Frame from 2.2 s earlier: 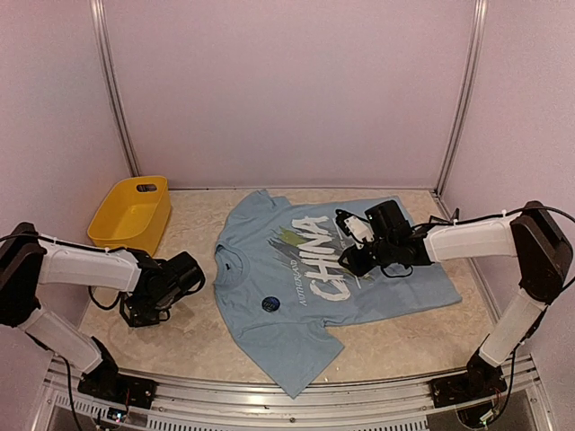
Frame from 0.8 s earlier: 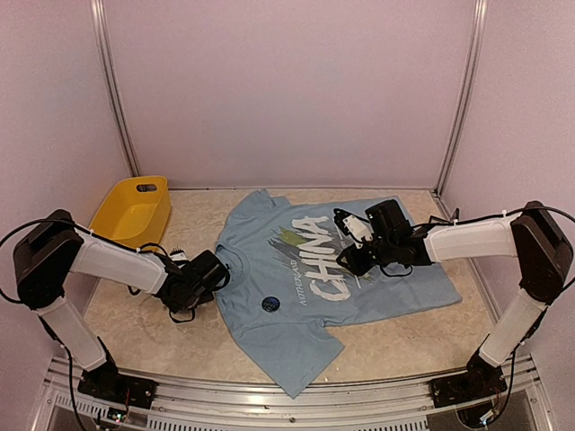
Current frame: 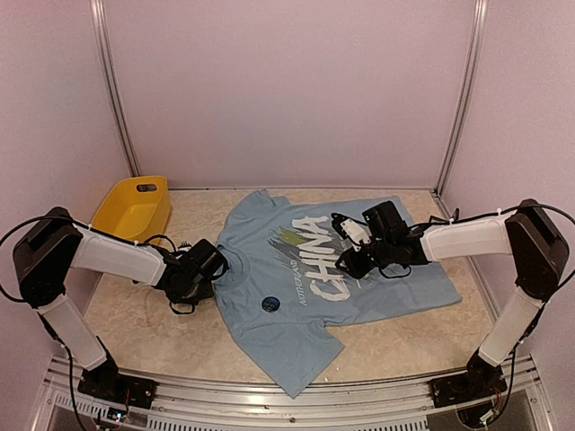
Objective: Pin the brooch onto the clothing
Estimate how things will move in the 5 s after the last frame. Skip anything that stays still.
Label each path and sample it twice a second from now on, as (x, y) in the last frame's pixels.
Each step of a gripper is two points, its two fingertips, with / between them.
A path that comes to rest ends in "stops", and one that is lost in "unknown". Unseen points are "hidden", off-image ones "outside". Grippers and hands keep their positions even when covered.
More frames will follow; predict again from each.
robot's left gripper: (186, 290)/(204, 286) (181, 289)/(204, 284) (176, 287)/(205, 282) (180, 284)/(202, 281) (184, 285)/(197, 283) (182, 283)/(195, 282) (187, 282)/(188, 282) (171, 281)/(191, 278) (173, 284)/(194, 280) (183, 282)/(199, 278) (185, 285)/(207, 282)
robot's right gripper: (336, 266)/(344, 260) (336, 266)/(343, 261) (333, 270)/(341, 264) (332, 273)/(339, 267) (331, 274)/(338, 268) (331, 276)/(338, 271) (330, 276)/(337, 271) (330, 278)/(337, 272) stops

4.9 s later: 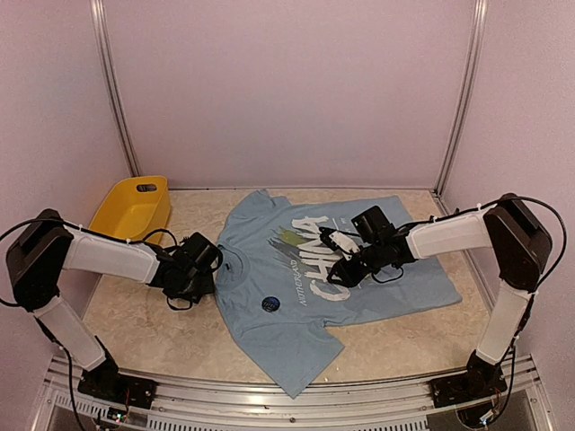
black hinged frame box: (198, 284) (199, 285) (199, 285) (199, 284) (199, 281) (198, 279) (199, 280) (205, 284) (206, 285) (198, 284) (183, 285)
robot's left gripper: (186, 285)/(208, 281) (189, 288)/(210, 286) (195, 285)/(208, 284) (198, 282)/(206, 282) (198, 278)/(202, 278) (191, 275)/(193, 275) (191, 274)/(192, 274) (201, 280)/(202, 280) (201, 278)/(201, 278) (189, 271)/(189, 271) (169, 267)/(169, 267)

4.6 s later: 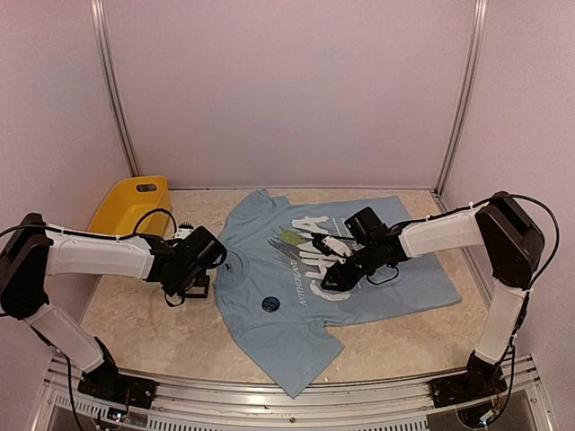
round brooch with white back: hidden hidden hidden hidden (258, 228) (307, 231) (308, 237) (307, 241) (305, 239) (304, 234) (308, 219)
black hinged frame box: (194, 285) (179, 286) (167, 286) stops
robot's left gripper: (185, 269)/(185, 269) (167, 267)/(168, 267) (157, 269)/(158, 269) (177, 255)/(177, 255) (266, 221)/(266, 221) (306, 226)/(306, 226) (306, 229)/(306, 229) (305, 233)/(305, 233) (304, 234)/(305, 234) (281, 218)/(299, 238) (293, 217)/(306, 230)
robot's right gripper: (322, 287)/(328, 281) (322, 287)/(328, 282) (322, 287)/(328, 282) (321, 287)/(327, 281) (308, 229)/(309, 220) (317, 227)/(314, 222) (315, 231)/(314, 230) (313, 236)/(313, 235) (313, 237)/(313, 237) (311, 230)/(311, 230) (316, 216)/(316, 215)

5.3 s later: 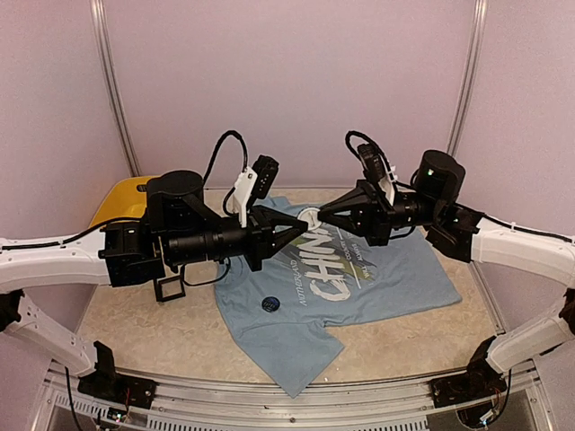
round brooch with white back: (310, 219) (312, 220) (315, 226) (313, 225) (308, 223) (307, 224) (309, 226) (306, 224) (313, 245) (321, 268) (327, 282)
robot's left gripper: (305, 224)/(306, 225) (307, 226)/(307, 226) (312, 234)/(312, 234) (310, 235)/(311, 235) (303, 230)/(303, 230) (304, 231)/(304, 232) (305, 234)/(305, 234) (285, 213)/(306, 232) (229, 286)/(248, 287) (232, 298)/(249, 299) (258, 286)/(279, 297)
robot's right gripper: (318, 216)/(318, 215) (323, 232)/(313, 214) (318, 230)/(313, 222) (313, 229)/(310, 224) (329, 243)/(319, 225) (322, 222)/(319, 216) (318, 225)/(316, 220) (314, 225)/(314, 225) (318, 265)/(318, 265) (327, 291)/(327, 291) (331, 274)/(331, 274)

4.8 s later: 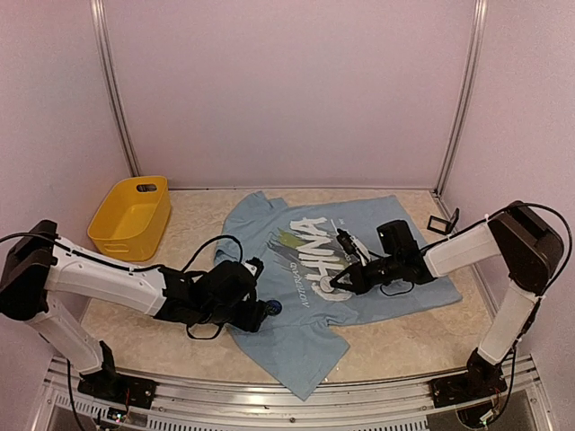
round brooch with white back: (327, 284) (326, 278) (324, 272) (321, 270) (307, 285) (305, 292) stops
light blue printed T-shirt: (316, 276) (317, 277) (317, 278) (317, 278) (319, 279) (319, 280) (319, 282) (319, 285) stops
robot's left gripper: (243, 302)/(267, 312) (300, 285)/(309, 299) (298, 301)/(302, 308) (299, 303)/(299, 304) (302, 299)/(302, 299) (303, 299)/(303, 299) (300, 300)/(302, 304) (291, 291)/(297, 300) (298, 300)/(300, 304) stops
robot's right gripper: (331, 284)/(331, 284) (329, 259)/(329, 259) (326, 262)/(327, 262) (329, 279)/(329, 279) (310, 288)/(310, 287) (313, 297)/(313, 297) (311, 300)/(311, 300) (309, 301)/(309, 301) (309, 303)/(309, 302) (311, 306)/(311, 295) (316, 305)/(316, 304)

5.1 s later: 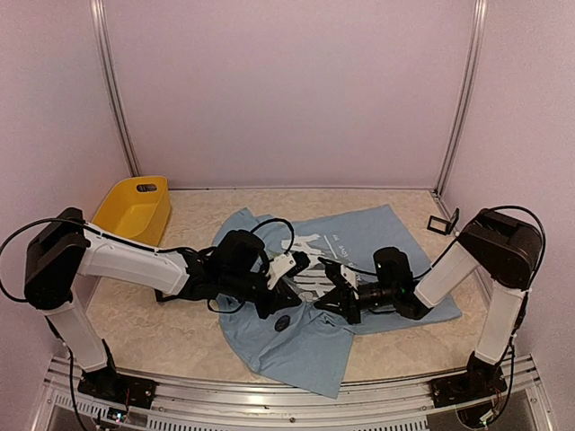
round brooch with white back: (306, 296) (308, 298) (308, 299) (305, 295) (302, 294) (299, 293) (299, 293) (293, 295) hidden (310, 323) (288, 299)
light blue printed T-shirt: (319, 288) (320, 288) (320, 288) (320, 288) (319, 288) (319, 288) (319, 288) (318, 288) (317, 289) (317, 289) (306, 273)
robot's left gripper: (300, 302)/(300, 302) (301, 303)/(301, 303) (301, 303)/(302, 304) (299, 300)/(299, 301) (297, 300)/(297, 300) (298, 299)/(298, 300) (298, 299)/(298, 300) (287, 300)/(287, 300) (307, 319)/(312, 343) (260, 269)/(273, 278) (222, 247)/(237, 248)
robot's right gripper: (316, 304)/(316, 304) (317, 311)/(318, 300) (307, 311)/(306, 296) (302, 302)/(302, 296) (300, 298)/(299, 296) (302, 298)/(301, 296) (303, 296)/(303, 291) (314, 280)/(313, 268) (327, 265)/(335, 256) (366, 262)/(370, 261) (369, 246)/(374, 245)

